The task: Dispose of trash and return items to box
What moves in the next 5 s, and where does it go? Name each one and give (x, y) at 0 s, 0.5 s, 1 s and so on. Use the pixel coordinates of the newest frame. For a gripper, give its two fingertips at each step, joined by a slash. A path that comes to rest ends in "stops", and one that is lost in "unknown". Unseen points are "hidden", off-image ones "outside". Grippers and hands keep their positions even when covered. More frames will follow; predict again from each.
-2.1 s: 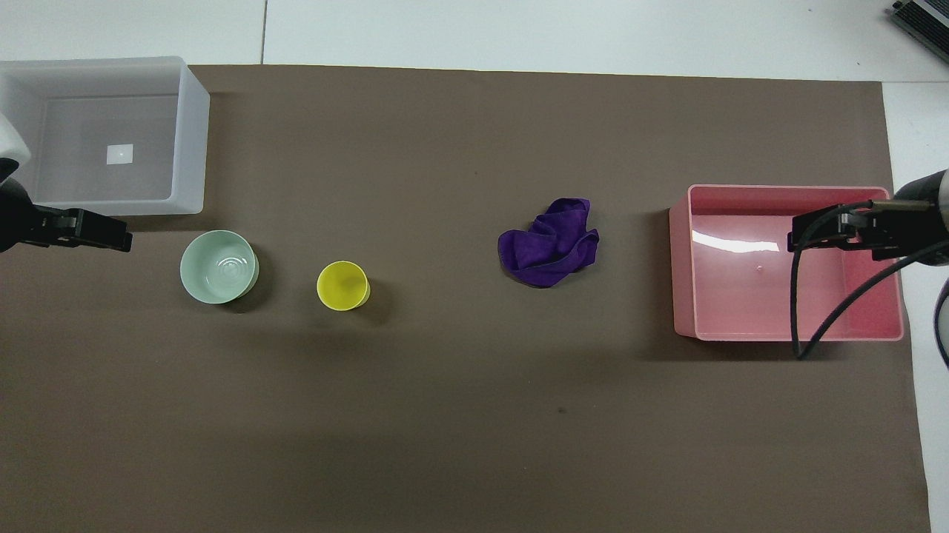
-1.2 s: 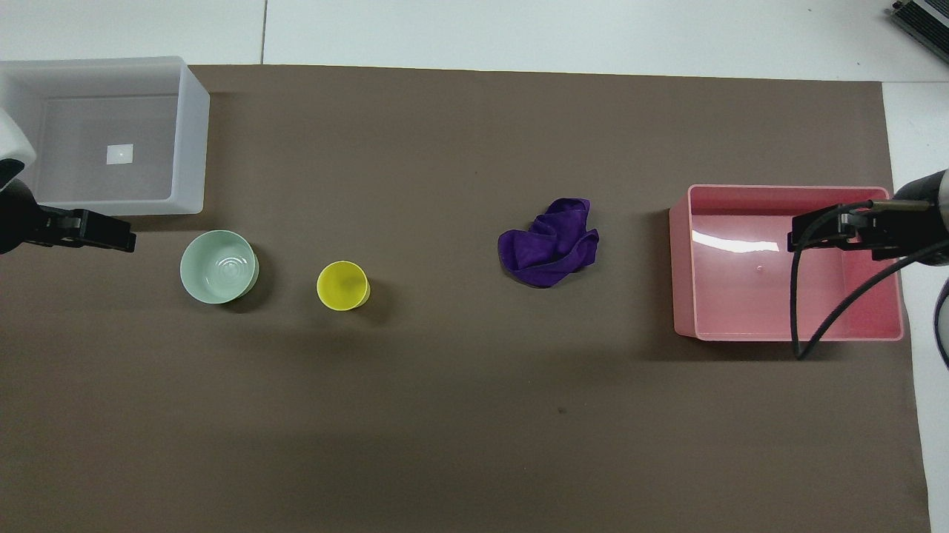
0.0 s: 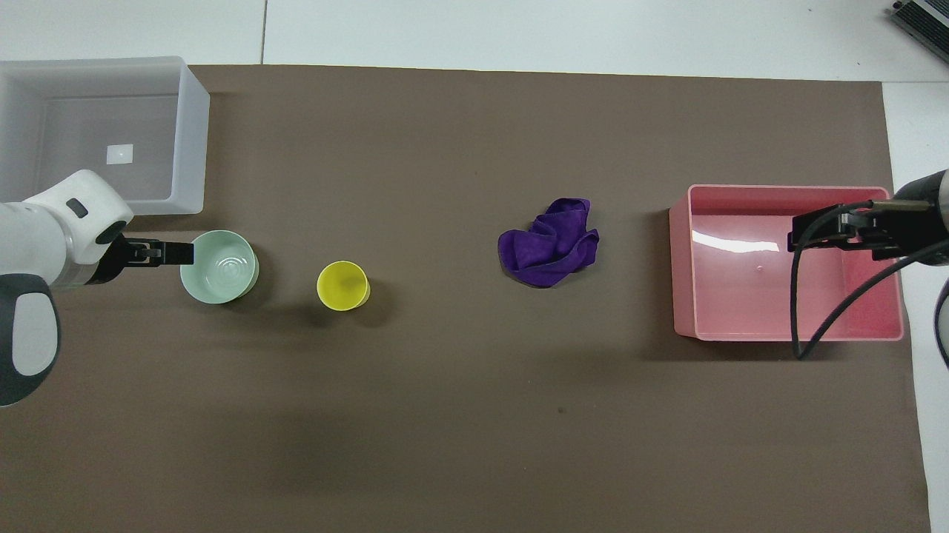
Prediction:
pale green bowl: (220, 266) (220, 266) (220, 266) (223, 265) (201, 247) (138, 205) (96, 157) (85, 126) (100, 130) (112, 143) (117, 151)
crumpled purple cloth: (550, 244) (550, 244) (550, 244) (550, 244) (550, 244) (550, 244) (550, 244) (550, 245) (552, 246) (562, 243) (578, 238)
robot's left gripper: (187, 251)/(123, 250) (209, 256)/(152, 257) (219, 267)/(166, 270) (210, 275)/(190, 276) (172, 250)/(170, 250) (91, 208)/(89, 209) (45, 154)/(43, 155) (36, 123)/(34, 124) (66, 138)/(64, 138) (82, 157)/(80, 158) (89, 152)/(63, 159)
robot's right gripper: (874, 250)/(794, 242) (874, 250)/(794, 242) (874, 250)/(794, 242) (879, 251)/(799, 242) (818, 234)/(746, 228) (694, 211)/(632, 208) (628, 218)/(574, 219) (589, 238)/(539, 243) (588, 247)/(543, 255) (571, 254)/(561, 256) (586, 243)/(577, 243)

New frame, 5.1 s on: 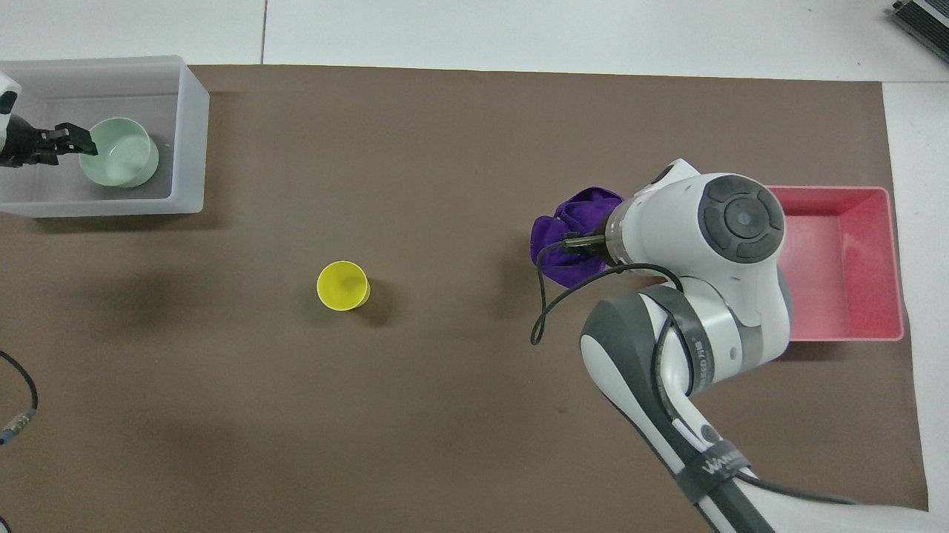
yellow cup: (342, 286) (342, 286) (342, 286) (342, 286) (342, 285) (342, 284) (308, 243) (194, 168) (95, 134) (85, 132) (99, 143)
crumpled purple cloth: (581, 237) (648, 228) (759, 218) (777, 227) (764, 237) (750, 248) (743, 250) stops
robot's left gripper: (87, 146)/(51, 155) (97, 131)/(35, 139) (180, 201)/(116, 199) (279, 245)/(219, 239) (343, 279)/(290, 274) (326, 281)/(319, 281) (298, 250)/(297, 250) (165, 166)/(163, 166) (58, 135)/(56, 136) (49, 134)/(48, 135) (74, 147)/(72, 147)
robot's right gripper: (593, 244)/(584, 245) (668, 236)/(657, 235) (781, 226)/(770, 226) (802, 232)/(792, 232) (770, 254)/(762, 254) (760, 257)/(752, 258) (773, 257)/(742, 257) (793, 237)/(740, 240) (777, 236)/(718, 234) (829, 226)/(758, 221) (911, 246)/(829, 237)

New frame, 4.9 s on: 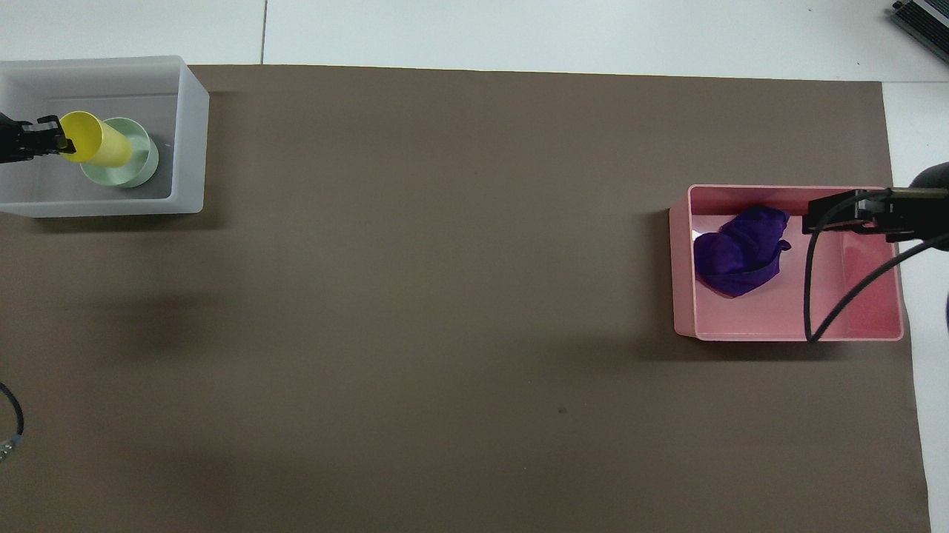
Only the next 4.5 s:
yellow cup: (95, 141) (111, 150) stops
robot's left gripper: (65, 144)/(63, 144) (83, 153)/(82, 153) (93, 151)/(70, 159) (106, 137)/(48, 143) (163, 185)/(99, 181) (253, 230)/(189, 219) (204, 231)/(130, 221) (138, 211)/(55, 205) (141, 232)/(60, 227) (121, 230)/(39, 228)
robot's right gripper: (888, 232)/(809, 224) outside/(866, 254) (917, 266)/(835, 256) (912, 270)/(831, 260) (922, 269)/(840, 259) stops

